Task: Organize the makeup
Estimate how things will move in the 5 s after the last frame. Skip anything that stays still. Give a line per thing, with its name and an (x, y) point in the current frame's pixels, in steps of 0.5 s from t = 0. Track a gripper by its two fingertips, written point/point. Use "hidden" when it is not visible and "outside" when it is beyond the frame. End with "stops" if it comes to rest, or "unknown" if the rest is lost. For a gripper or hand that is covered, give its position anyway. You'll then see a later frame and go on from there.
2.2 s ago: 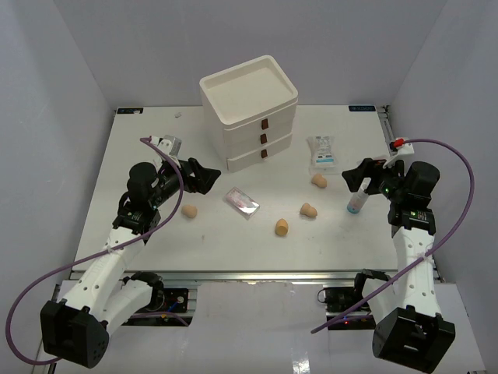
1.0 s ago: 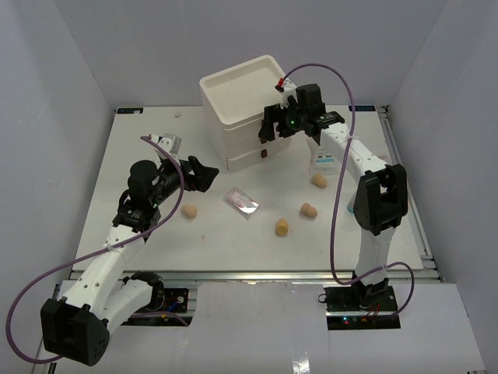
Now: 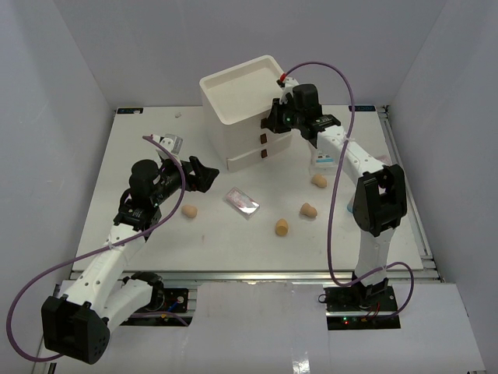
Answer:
white drawer with brown tab: (251, 107) (258, 118) (258, 118) (258, 118) (258, 118) (258, 118) (266, 131) (269, 136) stops
robot's left gripper: (197, 164)/(218, 170) (197, 164)/(218, 170) (199, 165)/(219, 171) (199, 165)/(219, 171) (199, 165)/(219, 171) (199, 165)/(219, 171) (199, 165)/(219, 171) (199, 166)/(219, 172) (201, 167)/(221, 173) (200, 174)/(220, 180) (201, 176)/(220, 181)
robot's right gripper: (265, 125)/(265, 125) (274, 137)/(274, 137) (278, 157)/(284, 155) (264, 145)/(282, 139) (266, 138)/(275, 136) (269, 136)/(270, 136) (278, 152)/(278, 152) (275, 166)/(289, 158) (281, 191)/(291, 168) (297, 222)/(303, 201) (303, 220)/(312, 203)

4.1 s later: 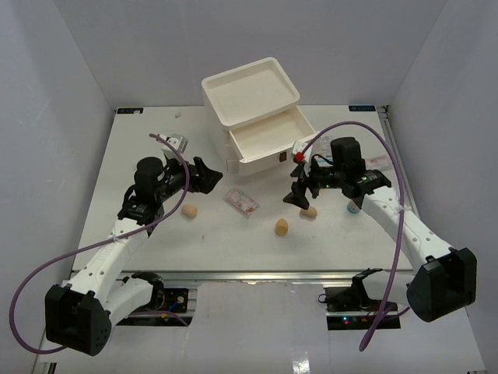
beige gourd-shaped makeup sponge: (309, 210) (308, 210) (307, 210) (307, 210) (294, 163) (283, 131) (272, 134) (267, 136) (262, 147) (259, 155) (259, 155)
robot's left gripper: (202, 168)/(221, 174) (200, 174)/(220, 180) (201, 176)/(220, 181) (202, 176)/(220, 182) (204, 177)/(222, 184) (210, 179)/(224, 185) (245, 202)/(253, 209) (282, 221)/(294, 226) (277, 218)/(289, 222) (278, 223)/(278, 223) (283, 169)/(283, 169)
robot's right gripper: (283, 199)/(290, 176) (299, 223)/(305, 202) (304, 220)/(312, 204) (304, 213)/(306, 209) (287, 142)/(289, 138) (280, 130)/(289, 122) (316, 140)/(330, 124) (324, 177)/(333, 163) (329, 178)/(337, 165) stops

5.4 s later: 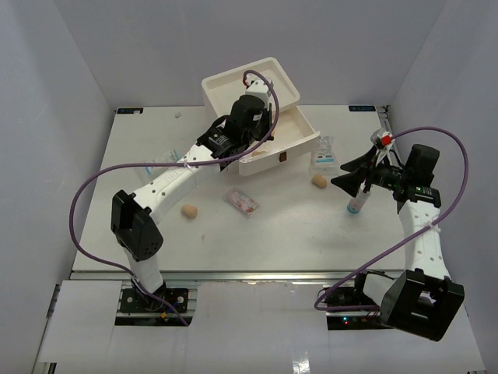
orange teardrop makeup sponge: (269, 132) (255, 139) (250, 143) (254, 145) stops
beige gourd-shaped makeup sponge: (319, 181) (319, 181) (319, 181) (320, 181) (319, 176) (314, 170) (297, 154) (281, 141) (274, 142) (271, 145) (269, 146)
beige makeup sponge: (189, 211) (189, 211) (189, 211) (189, 211) hidden hidden hidden hidden (189, 211) (189, 211) (207, 173)
robot's left gripper: (270, 124)/(270, 124) (258, 128)/(275, 131) (211, 168)/(230, 173) (197, 187)/(217, 191) (197, 188)/(217, 191) (201, 193)/(221, 197) (197, 201)/(217, 202) (190, 203)/(209, 202) (183, 204)/(195, 200) (188, 214)/(195, 210) (198, 193)/(198, 193)
robot's right gripper: (331, 178)/(341, 166) (317, 182)/(333, 171) (316, 191)/(326, 180) (316, 187)/(326, 177) (319, 183)/(322, 180) (318, 178)/(319, 176) (301, 133)/(303, 130) (291, 133)/(300, 121) (300, 178)/(305, 162) (312, 186)/(317, 171) (316, 185)/(322, 171)

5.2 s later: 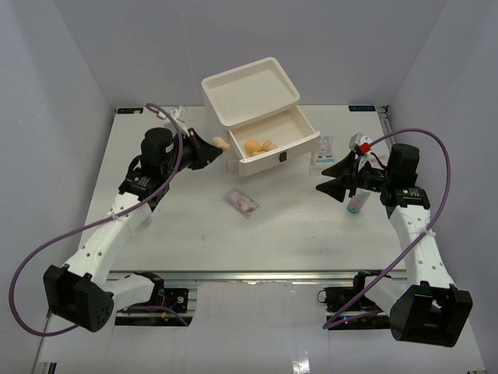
white drawer organizer: (251, 115) (251, 115) (251, 115) (251, 115) (251, 115) (251, 115) (251, 115) (243, 113) (233, 112) stops
white drawer with brown tab: (271, 139) (271, 139) (271, 139) (271, 139) (271, 139) (271, 139) (271, 139) (266, 134) (258, 124) (247, 115) (240, 109)
white drawer with brown tab: (253, 125) (253, 125) (253, 125) (253, 125) (253, 125) (253, 125) (253, 125) (245, 124) (237, 122) stops
beige gourd-shaped makeup sponge: (259, 155) (259, 155) (259, 155) (259, 155) (259, 155) (259, 155) (259, 155) (260, 151) (256, 140) hidden hidden
orange teardrop makeup sponge: (253, 146) (253, 146) (253, 146) (253, 146) (253, 146) (253, 146) (253, 146) (252, 144) (247, 135) (241, 131) hidden
beige gourd-shaped makeup sponge: (269, 146) (269, 146) (272, 145) (272, 146) (272, 146) (272, 146) (272, 146) (270, 141) (263, 128) (255, 120) hidden
beige makeup sponge: (220, 144) (260, 121) (297, 136) (301, 135) (301, 135) (301, 135) (301, 135) (296, 126) (283, 109) (272, 104) hidden
robot's left gripper: (221, 150)/(221, 150) (265, 124)/(267, 124) (260, 122)/(276, 123) (255, 113)/(272, 123) (261, 110)/(272, 120) (259, 108)/(270, 118) (261, 110)/(267, 115) (260, 109)/(265, 114) (252, 106)/(257, 110) stops
robot's right gripper: (316, 185)/(322, 172) (316, 186)/(323, 172) (316, 186)/(322, 173) (308, 187)/(313, 174) (297, 175)/(301, 164) (294, 173)/(299, 164) (291, 172)/(296, 163) (283, 162)/(287, 157) (273, 136)/(277, 132) (265, 125)/(269, 120) (257, 118)/(262, 114)

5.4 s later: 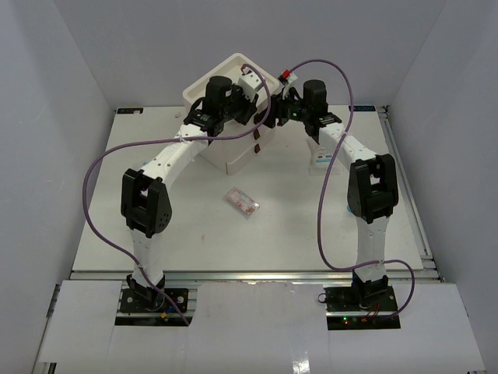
white drawer organizer: (233, 112) (236, 114) (238, 114) (238, 115) (240, 116) (247, 118) stops
white drawer with brown tab: (235, 105) (239, 107) (240, 108) (240, 108) (242, 110) (250, 113) stops
white drawer with brown tab: (237, 122) (239, 124) (241, 125) (241, 125) (248, 131) (264, 144) (267, 148) stops
robot's left gripper: (253, 107)/(257, 111) (258, 110)/(262, 114) (259, 111)/(263, 114) (259, 111)/(263, 114) (259, 111)/(263, 115) (263, 114)/(266, 117) (265, 115)/(269, 119) (246, 94)/(264, 104) (215, 147)/(236, 159) (203, 180)/(224, 187) (211, 168)/(228, 176)
robot's right gripper: (255, 118)/(263, 113) (271, 135)/(279, 128) (257, 142)/(269, 135) (259, 141)/(265, 138) (264, 146)/(265, 146) (280, 161)/(280, 161) (279, 167)/(287, 160) (292, 164)/(304, 149) (303, 181)/(309, 163) (282, 204)/(288, 184) (278, 188)/(283, 166)

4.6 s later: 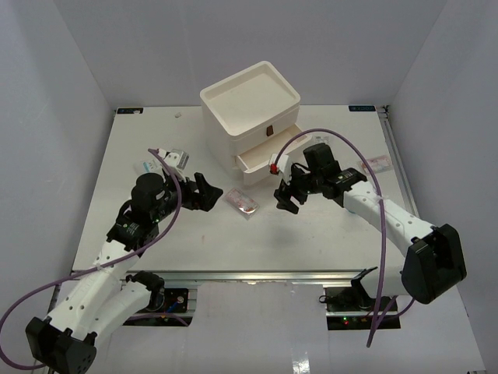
white drawer with brown tab: (268, 148) (268, 148) (268, 148) (268, 148) (270, 150) (276, 156) stops
robot's left gripper: (201, 184)/(222, 190) (216, 152)/(232, 160) (252, 112)/(266, 123) (259, 115)/(267, 123) (260, 116)/(266, 122) (262, 116)/(268, 122) (256, 105)/(270, 117) (230, 102)/(255, 114) (205, 175)/(228, 184) (207, 189)/(228, 196) (206, 187)/(227, 195)
robot's right gripper: (277, 206)/(284, 186) (280, 190)/(282, 165) (284, 176)/(279, 156) (280, 166)/(275, 148) (277, 165)/(274, 157) (286, 176)/(283, 168) (284, 170)/(281, 146) (337, 130)/(355, 110) (366, 141)/(391, 139) (377, 147)/(401, 148) (367, 149)/(389, 158)

